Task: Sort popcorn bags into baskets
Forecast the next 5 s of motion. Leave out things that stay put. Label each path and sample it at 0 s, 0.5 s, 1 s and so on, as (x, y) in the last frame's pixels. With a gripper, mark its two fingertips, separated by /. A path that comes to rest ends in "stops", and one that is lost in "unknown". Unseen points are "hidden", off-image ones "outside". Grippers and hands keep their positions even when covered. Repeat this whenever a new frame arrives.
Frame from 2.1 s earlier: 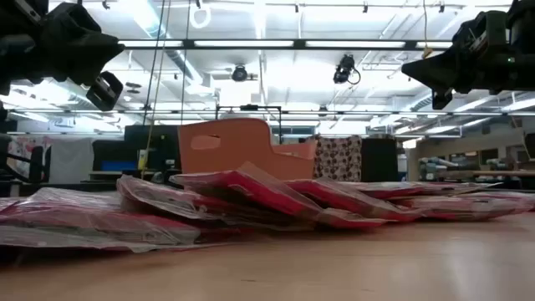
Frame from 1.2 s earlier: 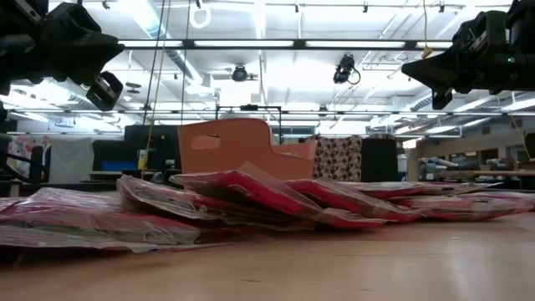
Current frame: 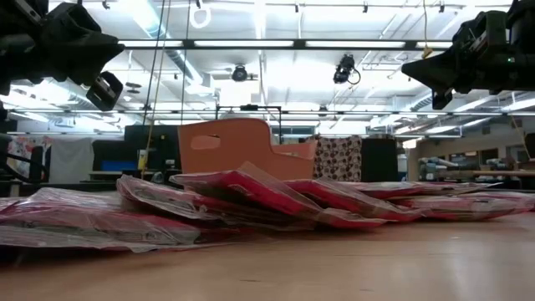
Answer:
robot's left gripper: (122, 47)/(118, 43) (122, 48)/(118, 43) (139, 32)/(136, 29) (138, 10)/(135, 6) (137, 5)/(135, 2) (136, 10)/(134, 6) (137, 14)/(134, 10) (138, 16)/(135, 12) stops
robot's right gripper: (402, 68)/(402, 69) (402, 68)/(402, 69) (406, 41)/(406, 42) (400, 31)/(399, 33) (411, 121)/(411, 121) (467, 145)/(463, 149) (479, 143)/(470, 142) (512, 174)/(484, 166) (522, 177)/(479, 156) (492, 204)/(457, 174) (449, 206)/(432, 186)

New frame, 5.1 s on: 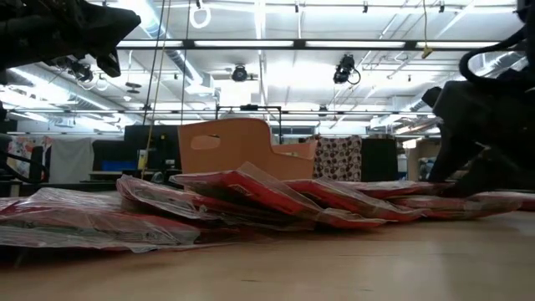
red popcorn bag: (426, 189) (392, 166) (334, 115) (283, 101) (279, 144) hidden hidden hidden hidden hidden hidden
red popcorn bag: (378, 191) (378, 191) (378, 191) (378, 191) (378, 191) (378, 191) (378, 191) (378, 191) (378, 191) (371, 190) (355, 187)
red popcorn bag: (261, 194) (261, 194) (261, 194) (261, 194) (261, 194) (261, 194) (261, 194) (261, 194) (261, 194) (265, 195) (275, 197)
robot's left gripper: (140, 19)/(137, 15) (140, 19)/(137, 16) (140, 19)/(138, 16) (143, 23)/(141, 20) (145, 28)/(144, 24) (156, 19)/(155, 16) (190, 31)/(188, 25) (197, 35)/(194, 20) stops
robot's right gripper: (444, 204)/(432, 190) (423, 167)/(420, 165) (351, 81)/(350, 81) (292, 80)/(293, 81) (271, 126)/(273, 128) (272, 86)/(274, 93) (329, 98)/(316, 98) (367, 103)/(344, 96) (378, 172)/(347, 145) (372, 200)/(346, 166) (370, 207)/(362, 196)

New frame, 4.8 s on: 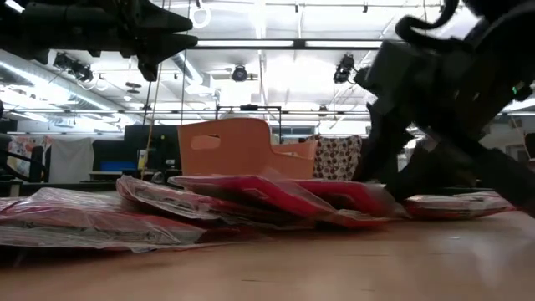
red popcorn bag: (361, 190) (347, 184) (316, 130) (298, 79) (288, 116) (277, 119) (288, 132) (267, 136) (252, 148) hidden hidden
robot's right gripper: (377, 212)/(359, 189) (353, 188)/(352, 187) (333, 79)/(333, 79) (311, 40)/(311, 40) (291, 89)/(291, 89) (285, 85)/(285, 85) (290, 102)/(290, 102) (273, 106)/(273, 106) (255, 90)/(256, 93) (269, 98)/(269, 103) (280, 121)/(276, 121)

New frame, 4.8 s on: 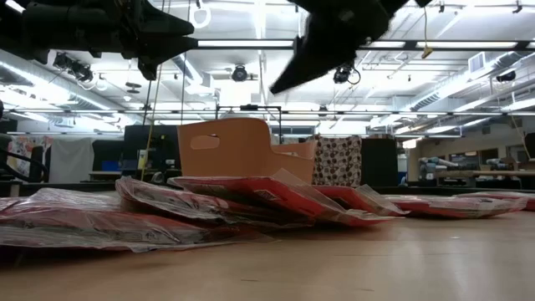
red popcorn bag: (336, 200) (336, 200) (335, 199) (339, 198) (366, 196) (385, 193) (382, 201) (378, 203) (372, 202) (359, 173) (337, 136)
red popcorn bag: (447, 206) (447, 206) (449, 206) (458, 205) (467, 203) (467, 201) (455, 200) (451, 200) (450, 200) (446, 198) (441, 198)
red popcorn bag: (278, 197) (278, 197) (284, 200) (305, 207) (313, 209) stops
robot's right gripper: (275, 90)/(272, 93) (263, 171)/(262, 163) (271, 196)/(273, 181) (302, 199)/(300, 187) (322, 197)/(322, 197) (393, 171)/(393, 171) (410, 156)/(401, 149) (438, 215)/(414, 187) (432, 213)/(422, 199) (410, 161)/(410, 161) (372, 91)/(372, 91)

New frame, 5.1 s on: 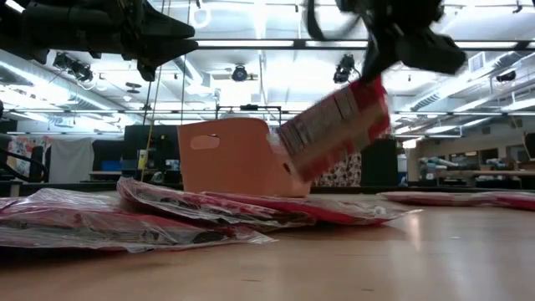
red popcorn bag: (331, 130) (316, 71) (272, 111) (256, 140) (247, 157) hidden hidden hidden hidden hidden hidden
red popcorn bag: (440, 198) (440, 198) (440, 198) (440, 198) (440, 198) (440, 198) (440, 198) (440, 198) (428, 200) (413, 203) (398, 206)
robot's right gripper: (366, 83)/(366, 83) (341, 33)/(341, 33) (294, 75)/(294, 75) (268, 102)/(267, 102) (298, 148)/(294, 141) (326, 137)/(325, 132) (398, 167)/(393, 158) (431, 186)/(429, 176) (373, 174)/(357, 174) (440, 189)/(421, 189) (495, 185)/(459, 171)

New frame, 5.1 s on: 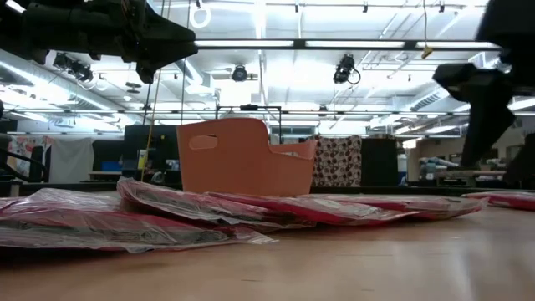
red popcorn bag: (395, 207) (395, 207) (390, 206) (371, 197) (329, 156) (315, 77) (290, 94) (256, 130) hidden hidden hidden
robot's left gripper: (198, 47)/(197, 34) (198, 47)/(197, 34) (198, 47)/(197, 34) (198, 47)/(197, 34) (198, 47)/(197, 34) (198, 47)/(197, 34) (198, 47)/(197, 34) (198, 48)/(197, 36) (198, 49)/(197, 37) (198, 52)/(196, 40) (217, 22)/(207, 7)
robot's right gripper: (508, 182)/(467, 168) (484, 194)/(449, 176) (472, 218)/(444, 201) (442, 202)/(438, 200) (369, 114)/(368, 113) (320, 36)/(320, 36) (294, 59)/(294, 59) (280, 116)/(280, 116) (234, 134)/(234, 134) (248, 115)/(248, 119) (300, 89)/(298, 92)

